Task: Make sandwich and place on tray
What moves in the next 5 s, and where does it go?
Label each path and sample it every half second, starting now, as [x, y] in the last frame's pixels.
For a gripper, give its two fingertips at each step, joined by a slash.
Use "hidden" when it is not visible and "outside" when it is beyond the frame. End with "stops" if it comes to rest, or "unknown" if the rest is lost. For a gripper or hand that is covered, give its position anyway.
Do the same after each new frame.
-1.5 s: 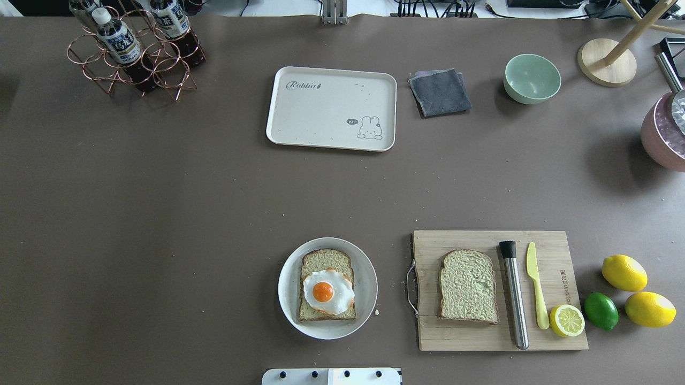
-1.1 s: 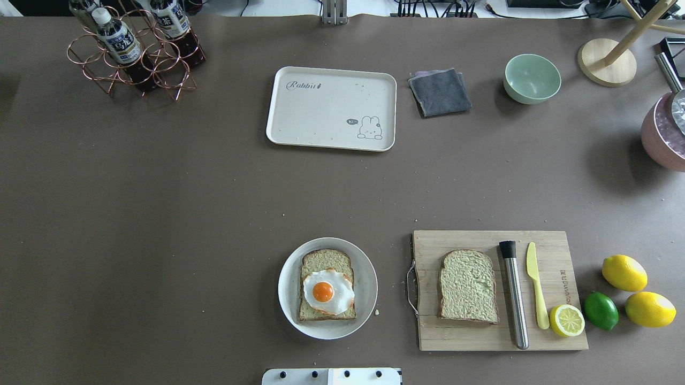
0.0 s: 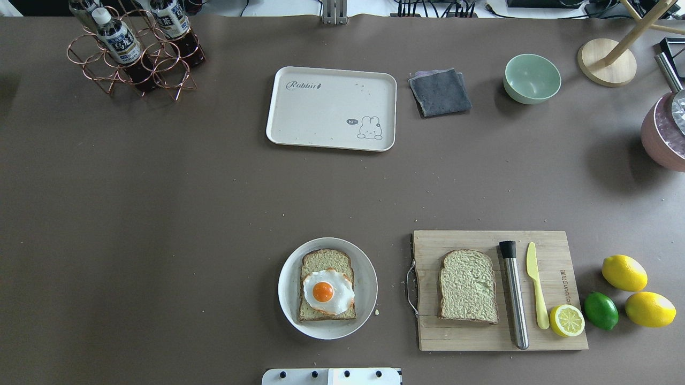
robot's right gripper: outside outside outside outside outside outside outside outside outside outside [682, 115]/outside

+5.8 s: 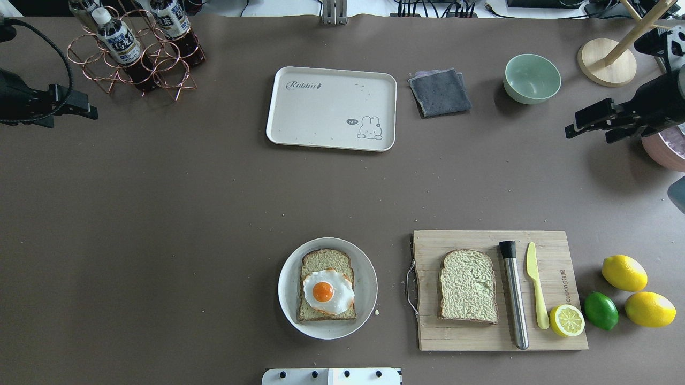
plain bread slice: [468, 287] [468, 287] [468, 287] [468, 287] [468, 287] [468, 287] [467, 287] [467, 287] [465, 286] [441, 276] [381, 259]
robot's left gripper: [57, 117]/[99, 111] [93, 132]/[134, 124] [105, 136]/[146, 128] stops
robot's right gripper: [567, 137]/[605, 141] [512, 176]/[549, 181] [471, 228]/[507, 232] [475, 258]/[506, 259] [474, 271]/[501, 271] [472, 276]/[499, 276] [471, 279]/[498, 279] [474, 281]/[492, 280] [479, 277]/[481, 277] [465, 268]/[468, 269] [409, 246]/[410, 246]

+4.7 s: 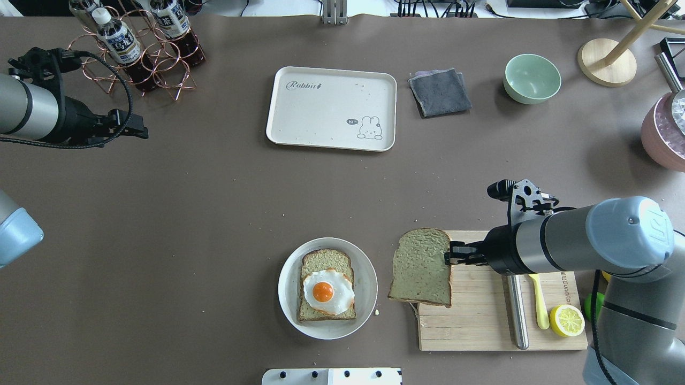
plain bread slice: [422, 267] [355, 256] [338, 268] [330, 283] [328, 288] [329, 287] [330, 287] [330, 287] [330, 287] [330, 287] [332, 277]
robot's left gripper: [105, 137]/[146, 130] [105, 138]/[146, 131] [104, 138]/[145, 131] [104, 138]/[145, 131] [105, 138]/[146, 131] [116, 133]/[156, 126] [181, 160]/[220, 149] [230, 219]/[267, 208] [252, 262]/[287, 254] [266, 280]/[287, 276] [273, 286]/[289, 283]
robot's right gripper: [448, 259]/[450, 260] [380, 247]/[382, 247] [353, 275]/[354, 275] [351, 279]/[353, 279] [348, 275]/[358, 276] [341, 261]/[377, 265] [374, 225]/[413, 233] [424, 201]/[462, 211] [450, 193]/[488, 201] [456, 192]/[494, 199] [456, 192]/[494, 199]

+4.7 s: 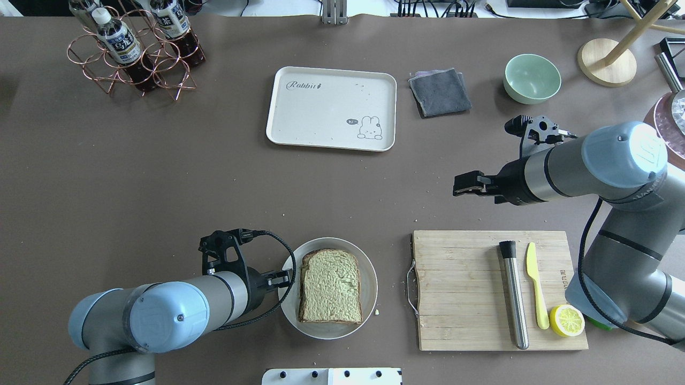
plain bread slice: [330, 287] [334, 270] [338, 253] [341, 218] [341, 168] [342, 131] [342, 99] stops
round white plate: [327, 288] [331, 271] [334, 255] [335, 221] [336, 172] [337, 135] [337, 102] [334, 100] stops
bread slice with fried egg: [326, 286] [330, 271] [334, 256] [336, 222] [337, 173] [338, 137] [338, 105] [336, 103] stops
robot's left gripper: [268, 283]/[287, 280] [276, 285]/[291, 283] [286, 273]/[287, 273] [289, 218]/[290, 218] [295, 161]/[296, 161] [304, 125]/[304, 124] [304, 122]/[305, 121] [296, 121]/[300, 119] [270, 127]/[290, 112] [216, 138]/[247, 118] [103, 125]/[147, 121]
robot's right gripper: [456, 192]/[494, 199] [456, 192]/[494, 199] [456, 191]/[494, 198] [455, 191]/[493, 198] [457, 188]/[494, 194] [457, 184]/[494, 191] [458, 185]/[496, 192] [459, 185]/[497, 192] [457, 185]/[495, 192] [471, 175]/[509, 183] [547, 158]/[590, 155]

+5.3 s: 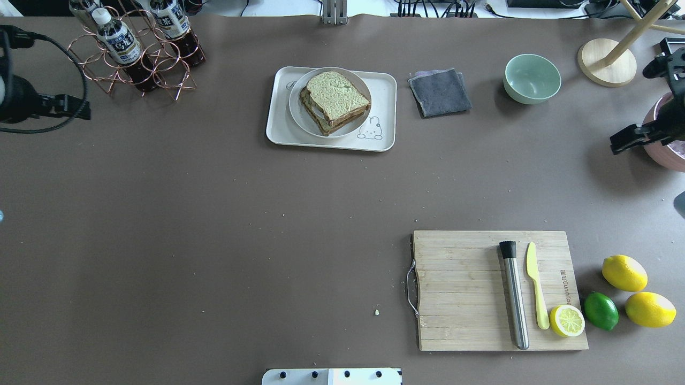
robot's left gripper: [11, 99]/[60, 103] outside outside stops
robot's right gripper: [629, 152]/[674, 144] outside outside stops

